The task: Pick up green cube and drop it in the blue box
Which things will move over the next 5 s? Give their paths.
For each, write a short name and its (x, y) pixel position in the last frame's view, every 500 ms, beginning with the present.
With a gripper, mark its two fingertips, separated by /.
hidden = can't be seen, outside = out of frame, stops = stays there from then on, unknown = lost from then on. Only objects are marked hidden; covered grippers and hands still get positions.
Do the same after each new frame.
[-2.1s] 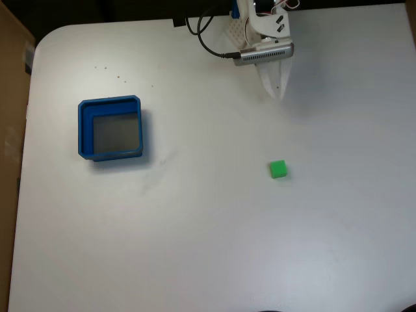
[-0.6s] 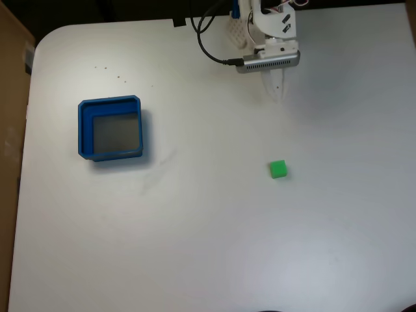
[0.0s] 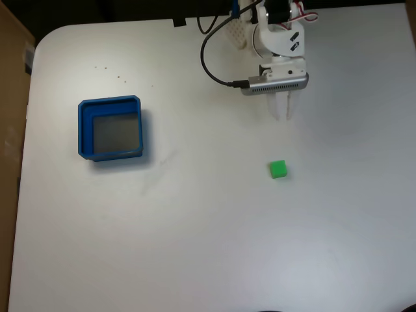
white robot gripper: (278, 120)/(289, 120) (253, 143)/(291, 142) (266, 155)/(301, 152) (268, 163)/(300, 160) (268, 167)/(300, 164) (260, 168)/(292, 165) (260, 172)/(291, 170) (260, 173)/(291, 171) (260, 173)/(291, 171) (272, 172)/(291, 171) (275, 172)/(291, 170)

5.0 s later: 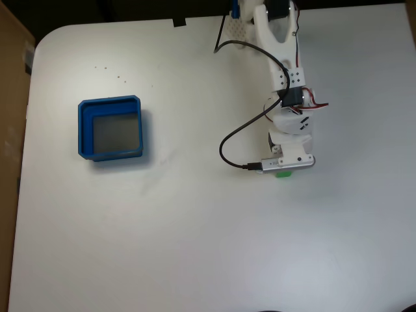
green cube: (283, 169) (273, 161) (225, 140) (170, 112) (138, 99) (118, 105) (111, 115) (112, 120) (114, 130) (113, 134) (112, 136)
white robot gripper: (275, 172)/(291, 170) (265, 163)/(281, 163) (216, 140)/(233, 144) (161, 112)/(175, 120) (131, 99)/(141, 108) (111, 106)/(120, 115) (104, 115)/(113, 125) (103, 117)/(112, 127) (96, 113)/(112, 127) (94, 100)/(110, 116) (92, 84)/(107, 102)

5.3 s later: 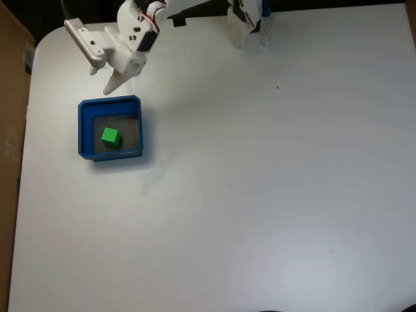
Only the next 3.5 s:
white robot gripper: (92, 74)/(105, 94) (119, 53)/(128, 64) (150, 48)/(155, 54) (168, 58)/(172, 62) (182, 74)/(186, 78) (216, 93)/(222, 96) (265, 99)/(272, 100) (270, 99)/(277, 100)

